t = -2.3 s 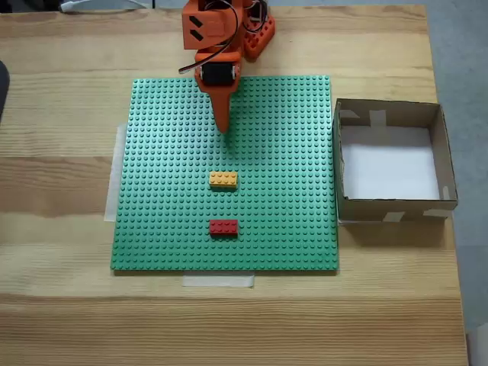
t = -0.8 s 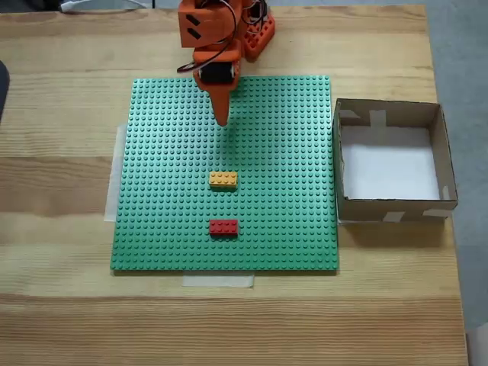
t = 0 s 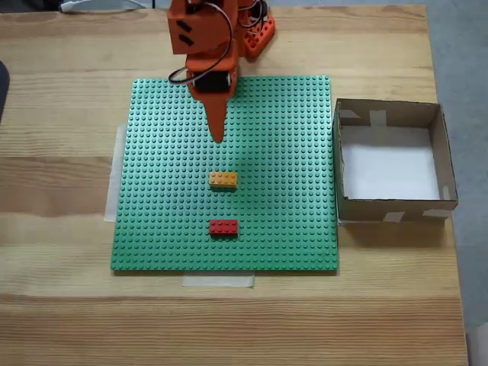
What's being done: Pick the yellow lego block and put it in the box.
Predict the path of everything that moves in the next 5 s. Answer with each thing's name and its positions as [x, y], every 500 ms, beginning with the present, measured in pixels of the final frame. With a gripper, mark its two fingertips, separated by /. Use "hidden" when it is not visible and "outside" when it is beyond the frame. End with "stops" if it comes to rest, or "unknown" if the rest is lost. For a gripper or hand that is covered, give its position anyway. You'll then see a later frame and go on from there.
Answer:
yellow lego block: [223, 179] [223, 179] [223, 179] [223, 179] [223, 179] [223, 179] [223, 177] [223, 171] [233, 164] [243, 157] [290, 148]
orange robot gripper: [218, 142]/[219, 123] [217, 163]/[218, 133] [219, 184]/[219, 151] [220, 202]/[220, 168] [222, 204]/[222, 170] [223, 199]/[223, 170] [224, 190]/[223, 169] [224, 182]/[223, 164] [235, 175]/[233, 157] [246, 167]/[243, 150] [295, 155]/[288, 141]

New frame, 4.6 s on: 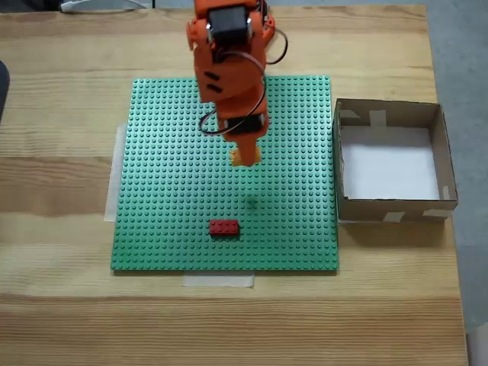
yellow lego block: [245, 156] [301, 146] [357, 136] [375, 139] [393, 142] [407, 145] [405, 148] [402, 152] [401, 157] [405, 169] [409, 181]
orange robot gripper: [249, 165]/[245, 149] [307, 153]/[299, 139] [365, 140]/[353, 129] [384, 144]/[371, 132] [403, 147]/[388, 136] [417, 151]/[402, 140] [414, 154]/[399, 143] [412, 158]/[396, 147] stops

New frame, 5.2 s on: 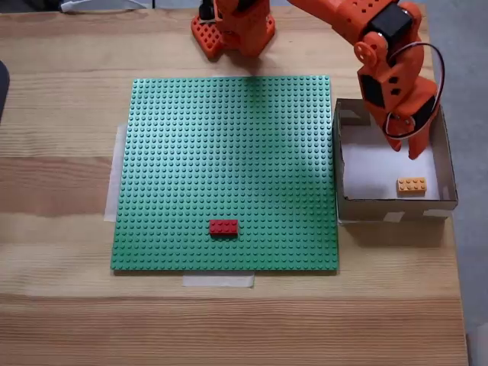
orange robot gripper: [413, 159]/[397, 150] [399, 153]/[388, 147] [388, 143]/[382, 139] [376, 136]/[372, 133] [355, 142]/[352, 139] [322, 153]/[320, 150] [284, 153]/[283, 149] [234, 142]/[234, 139] [209, 137]/[209, 134] [199, 134]/[200, 131] [211, 135]/[212, 132]

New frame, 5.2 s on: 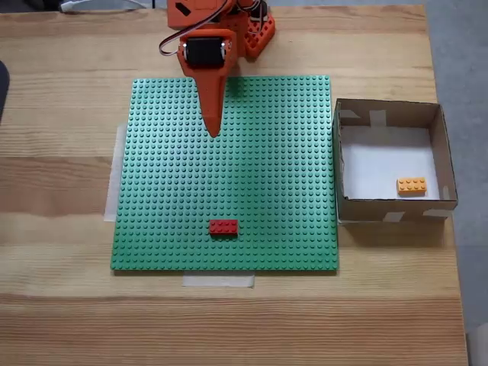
orange robot gripper: [214, 136]/[214, 133] [218, 140]/[218, 137] [222, 140]/[222, 137] stops

